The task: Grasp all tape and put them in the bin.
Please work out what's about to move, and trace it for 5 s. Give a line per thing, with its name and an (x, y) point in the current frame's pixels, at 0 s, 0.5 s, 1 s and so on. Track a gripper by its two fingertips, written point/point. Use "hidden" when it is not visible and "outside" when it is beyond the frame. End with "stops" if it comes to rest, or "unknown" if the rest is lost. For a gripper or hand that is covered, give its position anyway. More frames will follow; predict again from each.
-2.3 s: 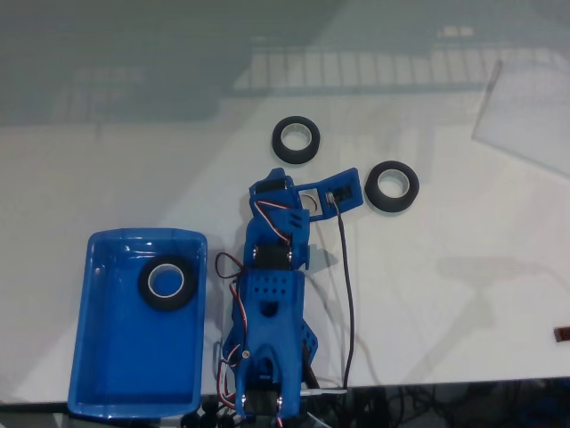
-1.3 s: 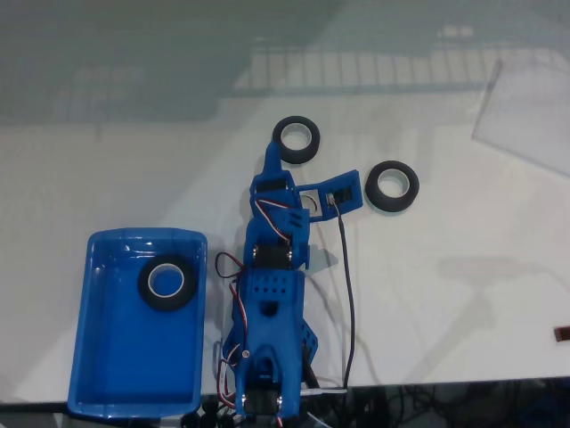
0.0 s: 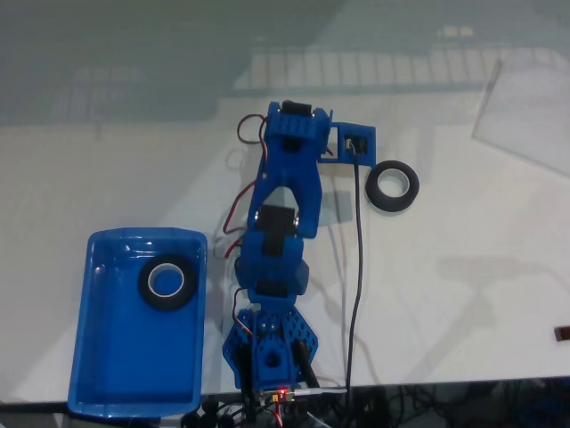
black tape roll: hidden hidden hidden hidden (141, 201) (127, 252) (120, 272) (126, 285) stops
gripper: (295, 164)/(298, 138) (295, 166)/(297, 145) (295, 165)/(296, 161) (270, 131)/(270, 127) (184, 181)/(182, 177) (147, 264)/(142, 262) (144, 281)/(139, 279) (133, 275)/(98, 253) (198, 156)/(199, 115) (307, 155)/(338, 130) (350, 182)/(385, 167)

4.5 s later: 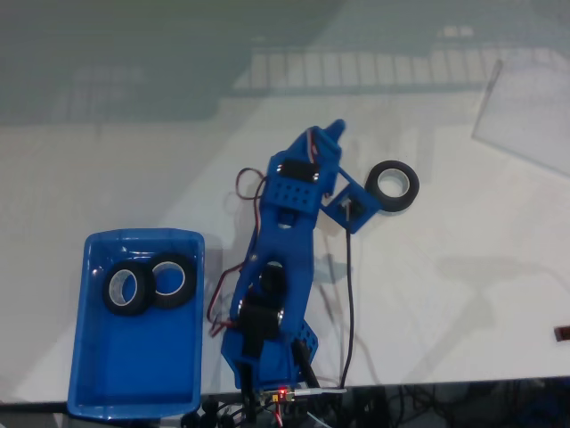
black tape roll: (392, 186) (392, 186) (392, 186) (392, 186) (385, 185) (327, 140) (270, 96) (220, 126) (176, 204) (149, 261) (148, 284)
gripper: (307, 155)/(338, 130) (350, 182)/(385, 167) (354, 190)/(385, 177) (353, 197)/(380, 187) (358, 197)/(365, 194) (361, 180)/(365, 178) (303, 97)/(306, 91) (179, 167)/(174, 162) (172, 233)/(166, 234) (173, 248)/(167, 249) (163, 261)/(142, 265)

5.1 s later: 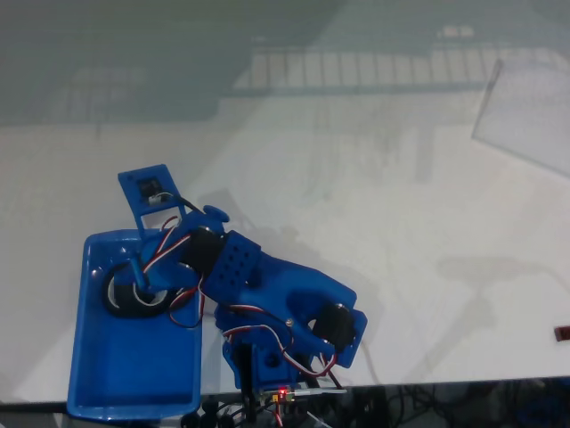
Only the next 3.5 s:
gripper: (159, 263)/(124, 270) (152, 244)/(108, 246) (197, 91)/(184, 62) (262, 137)/(262, 137) (269, 167)/(269, 167) (269, 182)/(269, 182) stops

